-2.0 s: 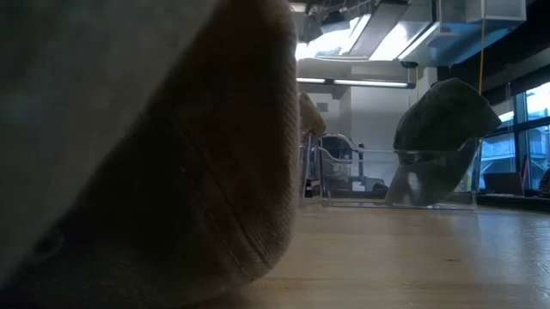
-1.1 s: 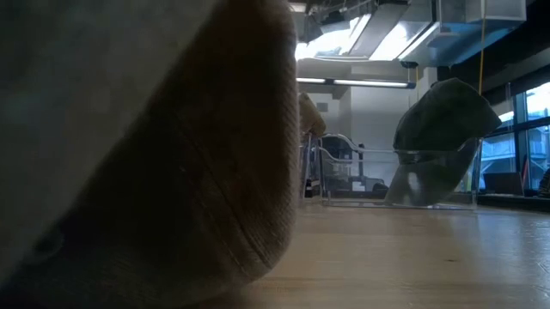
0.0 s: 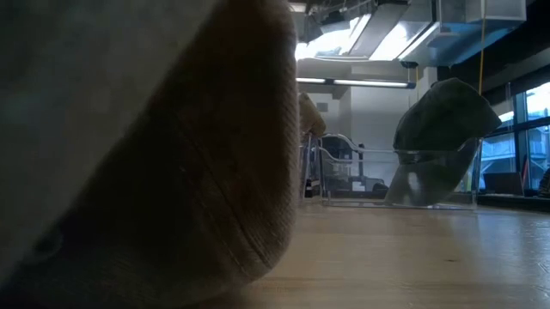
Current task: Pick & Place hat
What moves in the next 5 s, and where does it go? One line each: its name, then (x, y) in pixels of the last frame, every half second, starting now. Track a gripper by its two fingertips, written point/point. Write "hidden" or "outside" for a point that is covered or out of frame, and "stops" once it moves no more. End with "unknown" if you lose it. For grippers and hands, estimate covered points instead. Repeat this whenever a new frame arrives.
dark green baseball cap: hidden hidden hidden hidden hidden hidden (288, 10) (289, 7) (290, 4) (297, 3) (335, 13)
robot's left gripper: (56, 152)/(53, 156) (53, 177)/(53, 180) (59, 180)/(59, 181) (58, 145)/(58, 145) (114, 61)/(114, 61) outside outside outside outside outside outside

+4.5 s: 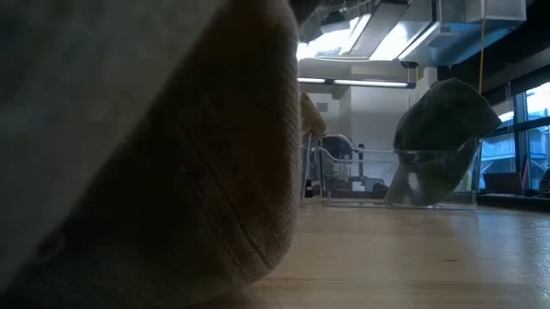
dark green baseball cap: (297, 3) (335, 13) (369, 26) (388, 51) (392, 70) (399, 99) (403, 127) (400, 137) stops
robot's left gripper: outside outside outside (185, 4)/outside (185, 5)/(190, 0) (185, 5)/(190, 0) (185, 5)/(190, 0) (184, 6)/(189, 2) (185, 7)/(189, 1) (152, 21)/(157, 14) (114, 64)/(119, 59)
robot's right gripper: outside outside outside (370, 3)/(371, 6) (370, 20)/(370, 23) (375, 37)/(376, 40) (376, 79)/(377, 81) (377, 83)/(381, 87) (373, 42)/(385, 56) (369, 15)/(377, 33) (368, 15)/(375, 33)

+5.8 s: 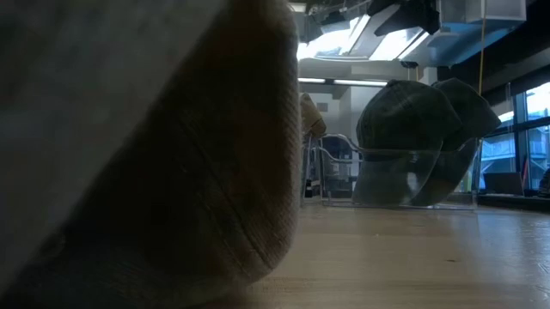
dark green baseball cap: hidden hidden hidden hidden hidden hidden hidden hidden (296, 16) (305, 10) (311, 9)
robot's left gripper: (115, 144)/(119, 137) (125, 145)/(126, 143) (121, 151)/(120, 148) (122, 160)/(122, 158) (101, 200)/(104, 201) (99, 211)/(99, 211) (105, 159)/(105, 159) (198, 4)/(197, 4) outside outside outside
robot's right gripper: (368, 15)/(375, 33) (366, 13)/(374, 32) (366, 14)/(374, 32) (365, 16)/(374, 33) (361, 24)/(370, 40) (358, 29)/(366, 44) (358, 29)/(366, 44) outside outside outside outside

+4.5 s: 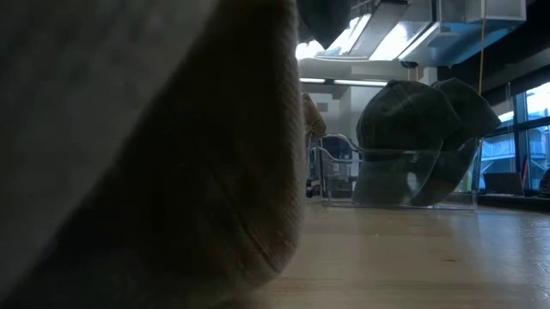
dark green baseball cap: (305, 10) (311, 9) (316, 8) (316, 7) (318, 7) (329, 8) (354, 19) (368, 32) (371, 45) (371, 66) (362, 88)
robot's left gripper: outside outside outside outside outside outside outside outside (193, 2)/outside stops
robot's right gripper: outside outside outside outside outside outside outside outside outside (344, 17)/(347, 18) (329, 48)/(332, 50)

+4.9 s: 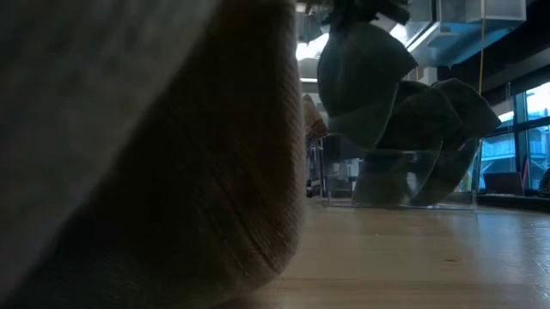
dark green baseball cap: (363, 83) (359, 108) (363, 117) (359, 116) (360, 134) (363, 134) (364, 135) (383, 147) stops
robot's left gripper: (193, 1)/outside (193, 1)/outside (195, 2)/outside (195, 1)/outside (198, 9)/(201, 7) (199, 10)/(202, 8) (199, 11)/(202, 7) (201, 15)/(205, 9) (211, 0)/outside outside outside
robot's right gripper: (331, 41)/(334, 43) (324, 62)/(328, 63) (337, 75)/(341, 76) (329, 72)/(333, 74) (326, 72)/(340, 76) (324, 73)/(342, 79) (319, 74)/(327, 81) (372, 96)/(377, 93) (336, 48)/(341, 54) (339, 3)/(334, 24) (415, 23)/(400, 43)

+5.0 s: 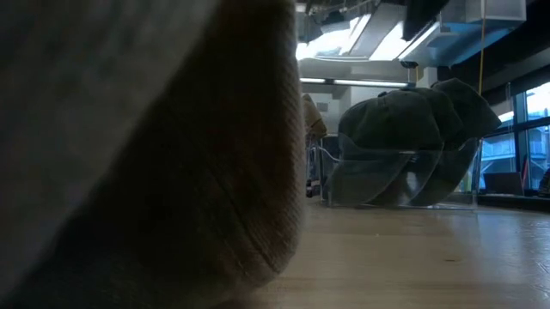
tan baseball cap: (149, 150) (149, 150) (147, 150) (144, 149) (119, 145) (122, 87) (232, 60) (223, 17) (234, 33) (218, 45) (203, 57)
robot's left gripper: outside outside (269, 92)/(249, 46) (214, 199)/(181, 176) (182, 205)/(157, 192) (143, 126)/(143, 125) outside outside outside outside (206, 7)/(206, 7)
robot's right gripper: (415, 23)/(400, 43) outside/(422, 26) (434, 1)/(421, 28) (433, 0)/(420, 27) (426, 3)/(415, 28) (425, 4)/(415, 28) (415, 9)/(408, 30) (375, 29)/(380, 41) (356, 39)/(366, 49) (344, 36)/(356, 47) (341, 36)/(355, 48)

